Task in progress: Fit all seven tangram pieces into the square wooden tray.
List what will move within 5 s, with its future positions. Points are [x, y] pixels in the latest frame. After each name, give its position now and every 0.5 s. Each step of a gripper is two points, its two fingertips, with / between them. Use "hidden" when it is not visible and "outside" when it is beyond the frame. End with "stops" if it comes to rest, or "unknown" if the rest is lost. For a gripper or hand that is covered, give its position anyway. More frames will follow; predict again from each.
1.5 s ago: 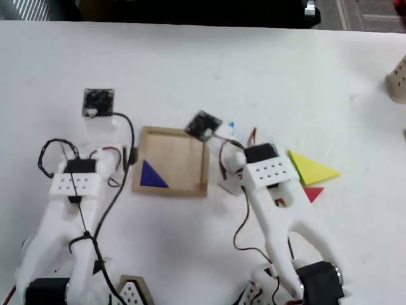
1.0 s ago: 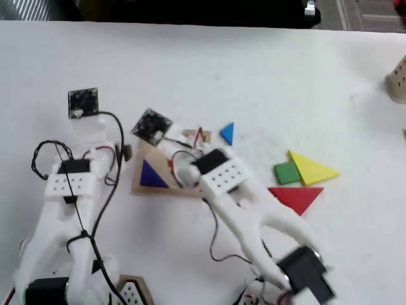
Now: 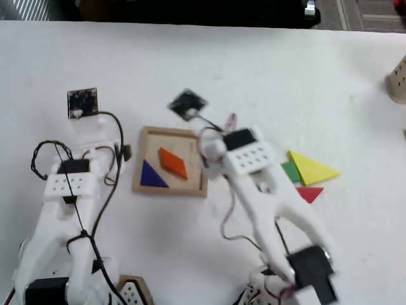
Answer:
orange parallelogram: [173, 163] [173, 163] [173, 163] [173, 164] [188, 171] [196, 179] [199, 182] hidden hidden hidden [192, 163]
left gripper: [100, 156]/[128, 153] [122, 156]/[142, 155] [143, 156]/[156, 157] [162, 156]/[169, 158] [184, 161]/[191, 163] [193, 171]/[200, 174] [194, 179]/[200, 182] [185, 177]/[191, 181] [183, 182]/[190, 186] [190, 177]/[196, 181] [172, 168]/[179, 171]
right gripper: [208, 168]/[223, 156] [231, 181]/[247, 169] [254, 194]/[270, 182] [273, 205]/[289, 192] stops

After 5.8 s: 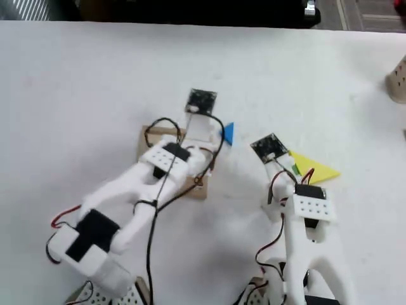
orange parallelogram: [195, 165] hidden hidden hidden [183, 170] [180, 178] [180, 179] stops
left gripper: [192, 174]/[199, 177] [187, 172]/[194, 175] [182, 170]/[190, 173] [180, 167]/[188, 170] [181, 163]/[188, 165] [174, 161]/[182, 164] [164, 167]/[172, 169] [172, 173]/[180, 176] [174, 176]/[182, 179] [163, 169]/[171, 172] [159, 170]/[167, 173]

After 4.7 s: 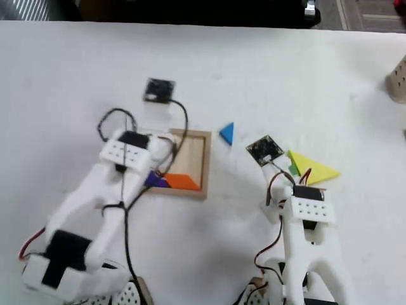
left gripper: [156, 165]/[164, 166] [162, 174]/[169, 177] [169, 176]/[176, 179] [176, 179]/[183, 182] [158, 169]/[166, 172] [138, 154]/[147, 156] [130, 149]/[139, 150] [124, 149]/[138, 149] [116, 137]/[136, 132] [114, 134]/[134, 129] [114, 133]/[134, 128]
right gripper: [271, 205]/[288, 193] [271, 205]/[288, 193] [271, 205]/[288, 193] [271, 205]/[288, 193] [271, 205]/[288, 193] [271, 205]/[288, 193] [271, 205]/[288, 193] [269, 201]/[289, 190] [246, 180]/[272, 173] [213, 150]/[243, 146] [209, 139]/[238, 135]

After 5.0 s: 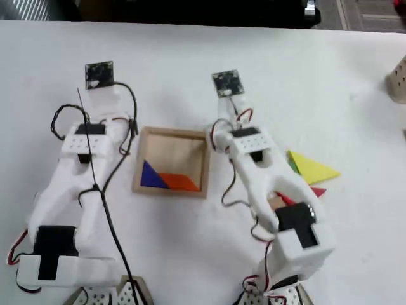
small blue triangle: hidden hidden [229, 135] [229, 135] [230, 136] [232, 138] [235, 141] [237, 149] [215, 162] hidden hidden
right gripper: [209, 139]/[238, 135] [212, 130]/[239, 130] [213, 133]/[239, 132] [214, 132]/[240, 131] [217, 133]/[240, 131] [219, 135]/[242, 133] [223, 137]/[244, 136] [226, 146]/[246, 144] [206, 165]/[223, 158] [181, 185]/[195, 173] [183, 191]/[198, 179]

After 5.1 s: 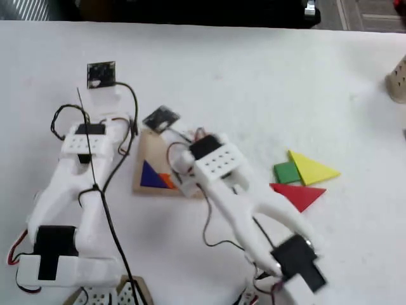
left gripper: [114, 133]/[134, 128] [119, 135]/[140, 133] [154, 168]/[165, 173] [171, 179]/[181, 187] [173, 179]/[183, 189] [178, 179]/[187, 187] [179, 176]/[186, 184] [177, 171]/[185, 178] [176, 166]/[184, 172] [176, 164]/[185, 169] [177, 158]/[185, 163]
right gripper: [185, 192]/[200, 179] [241, 200]/[262, 191] [277, 210]/[298, 206] [285, 212]/[306, 210] [286, 212]/[307, 211] [285, 211]/[305, 210] stops

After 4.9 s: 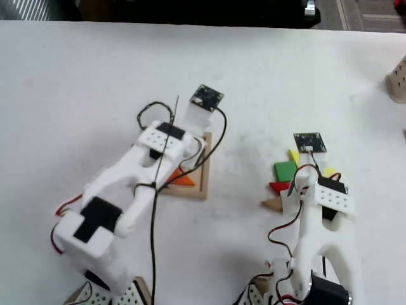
small blue triangle: hidden [183, 157] [186, 156] [187, 155] [186, 155] [188, 158] [187, 161] [184, 162] [169, 161] [161, 156] [159, 153]
left gripper: [179, 158]/[187, 163] [169, 159]/[177, 161] [172, 153]/[180, 155] [167, 144]/[176, 147] [168, 142]/[176, 145] [186, 151]/[194, 154] [190, 155]/[197, 159] [187, 159]/[195, 163] [174, 158]/[182, 162] [159, 154]/[168, 156] [153, 147]/[161, 150]

